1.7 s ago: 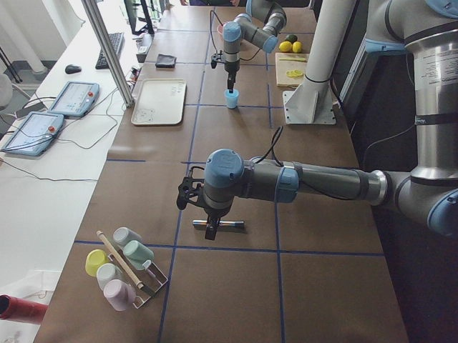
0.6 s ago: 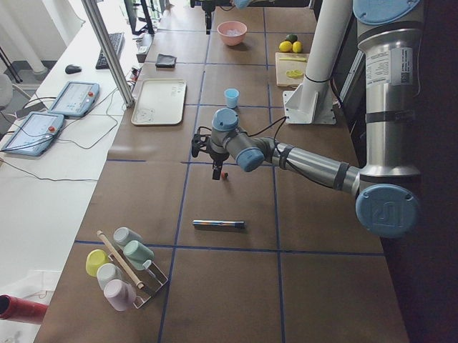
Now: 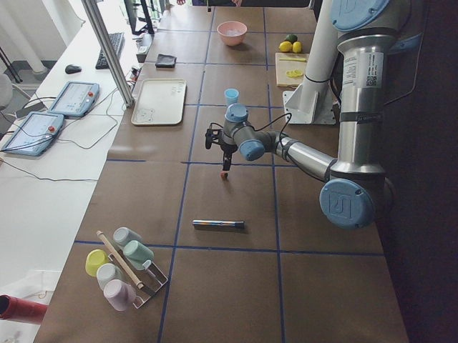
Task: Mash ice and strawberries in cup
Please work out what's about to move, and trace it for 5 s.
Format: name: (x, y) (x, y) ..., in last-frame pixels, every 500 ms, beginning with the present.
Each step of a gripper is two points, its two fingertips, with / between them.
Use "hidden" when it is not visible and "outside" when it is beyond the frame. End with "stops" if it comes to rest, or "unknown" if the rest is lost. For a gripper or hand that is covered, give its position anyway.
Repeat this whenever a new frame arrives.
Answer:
red strawberry: (225, 175) (225, 175) (225, 175) (225, 175) (224, 174) (224, 174) (223, 150) (221, 117) (223, 104) (226, 96) (229, 89)
robot's left gripper: (225, 170)/(226, 154) (226, 175)/(227, 159) (225, 177)/(226, 163) (224, 179)/(225, 165) (224, 179)/(225, 167) (224, 177)/(224, 171) (225, 163)/(225, 157) (221, 121)/(221, 116) (226, 91)/(225, 86) (231, 87)/(229, 82) (230, 88)/(228, 84)
robot's right gripper: (209, 12)/(207, 5) (213, 5)/outside (214, 4)/outside (214, 4)/outside (214, 4)/outside (214, 4)/outside (215, 2)/outside (221, 2)/outside (227, 4)/outside stops

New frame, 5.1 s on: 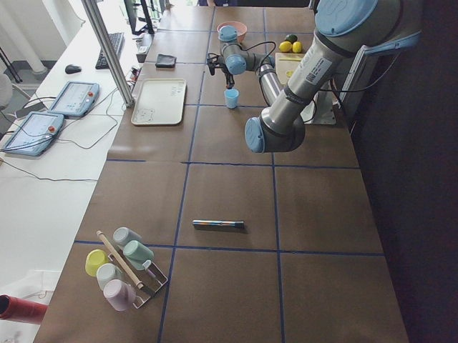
robot's left gripper: (230, 89)/(229, 85) (232, 90)/(231, 86) (233, 91)/(231, 84) (230, 92)/(227, 80) (220, 105)/(219, 92) (208, 137)/(211, 122) (206, 176)/(211, 159) (205, 207)/(210, 188) (204, 225)/(207, 206) (206, 231)/(208, 211) (205, 233)/(208, 213)

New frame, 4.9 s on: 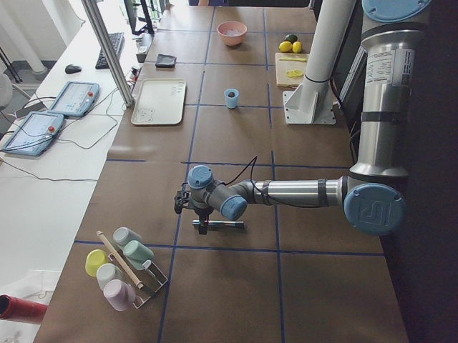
steel muddler with black tip: (218, 224) (218, 224) (218, 224) (218, 224) (218, 219) (211, 177) (205, 134) (206, 108) (212, 94) (219, 80) (231, 74)
robot's left gripper: (206, 232)/(208, 213) (205, 234)/(207, 214) (205, 236)/(208, 216) (205, 233)/(208, 215) (206, 227)/(207, 221) (203, 201)/(204, 195) (193, 139)/(195, 134) (195, 92)/(198, 88) (207, 71)/(210, 66) (211, 74)/(215, 70) (231, 66)/(236, 62)

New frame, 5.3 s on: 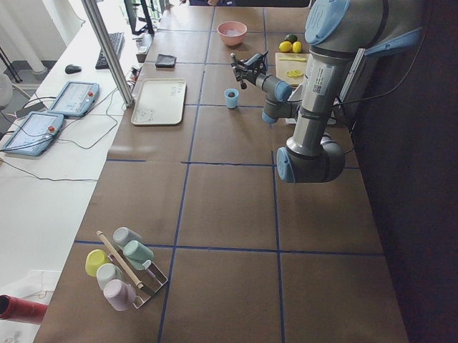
steel muddler with black tip: (238, 71) (229, 70) (224, 71) (226, 76) (227, 79) (228, 81) (228, 82) (229, 83) (229, 81) (227, 75) (222, 63)
robot's left gripper: (231, 64)/(235, 60) (221, 60)/(225, 56) (216, 65)/(220, 61) (218, 69)/(222, 66) (221, 70)/(225, 67) (221, 72)/(225, 68) (223, 74)/(227, 70) (223, 75)/(227, 72) (223, 74)/(227, 71) (220, 67)/(224, 64) (215, 53)/(219, 49)

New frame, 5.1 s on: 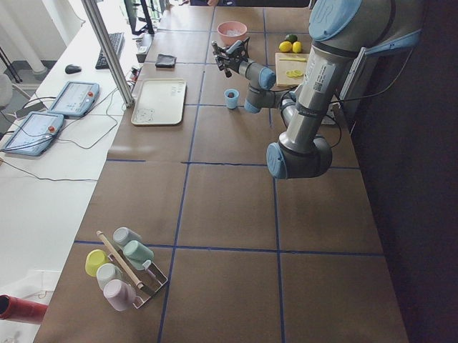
steel muddler with black tip: (221, 59) (207, 91) (193, 124) (195, 159) (202, 194) (215, 208) (223, 218) (225, 224) (225, 227) stops
robot's left gripper: (213, 52)/(217, 48) (198, 79)/(201, 74) (185, 122)/(185, 115) (188, 162)/(187, 156) (192, 204)/(192, 197) (204, 218)/(205, 212) (213, 223)/(214, 217) (214, 229)/(214, 223) (213, 231)/(214, 225) (212, 234)/(215, 217) (210, 222)/(214, 203)

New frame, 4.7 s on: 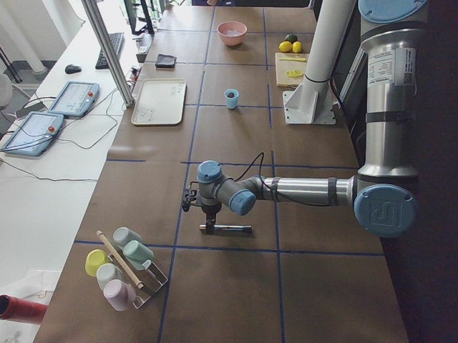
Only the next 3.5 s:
robot's left gripper: (213, 229)/(216, 210) (203, 222)/(210, 201) (199, 247)/(206, 222) (203, 261)/(207, 233) stops

